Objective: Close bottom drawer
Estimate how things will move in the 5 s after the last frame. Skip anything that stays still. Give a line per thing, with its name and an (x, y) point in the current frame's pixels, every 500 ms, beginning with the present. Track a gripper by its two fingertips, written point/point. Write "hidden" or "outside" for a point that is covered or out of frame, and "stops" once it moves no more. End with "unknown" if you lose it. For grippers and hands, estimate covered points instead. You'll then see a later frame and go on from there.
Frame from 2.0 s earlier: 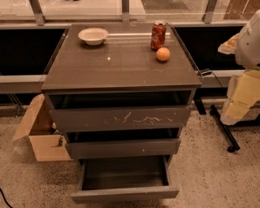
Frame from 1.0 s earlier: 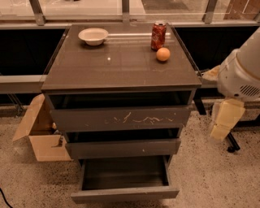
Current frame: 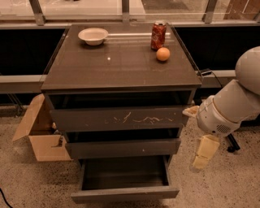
robot gripper with yellow fingers: (183, 113)/(195, 170) (177, 120)/(192, 175) (169, 132)/(187, 185) (164, 142)/(183, 193) (162, 147)/(181, 197) (159, 153)/(179, 201) (155, 159)/(175, 205) (153, 168)/(170, 205) (153, 182)/(160, 198) (153, 187)/(158, 198) (152, 192)/(155, 198)

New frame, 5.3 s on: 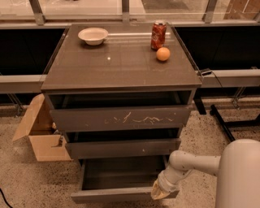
gray bottom drawer: (125, 179) (125, 179) (125, 179) (125, 179) (125, 178) (125, 177) (125, 173) (125, 167) (125, 163) stops
robot gripper with yellow fingers: (152, 195)/(154, 199) (150, 198)/(153, 201) (151, 199)/(153, 202) (154, 201)/(156, 204) (155, 201)/(157, 204) (155, 199)/(157, 204) (153, 188)/(165, 206) (155, 177)/(167, 206) (156, 178)/(165, 205) (157, 180)/(163, 196) (158, 182)/(161, 188)

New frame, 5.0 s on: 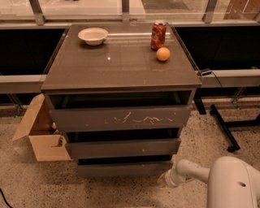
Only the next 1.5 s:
robot gripper with yellow fingers: (158, 182)/(161, 188) (158, 171)/(165, 192) (161, 167)/(169, 196) (165, 166)/(173, 199)

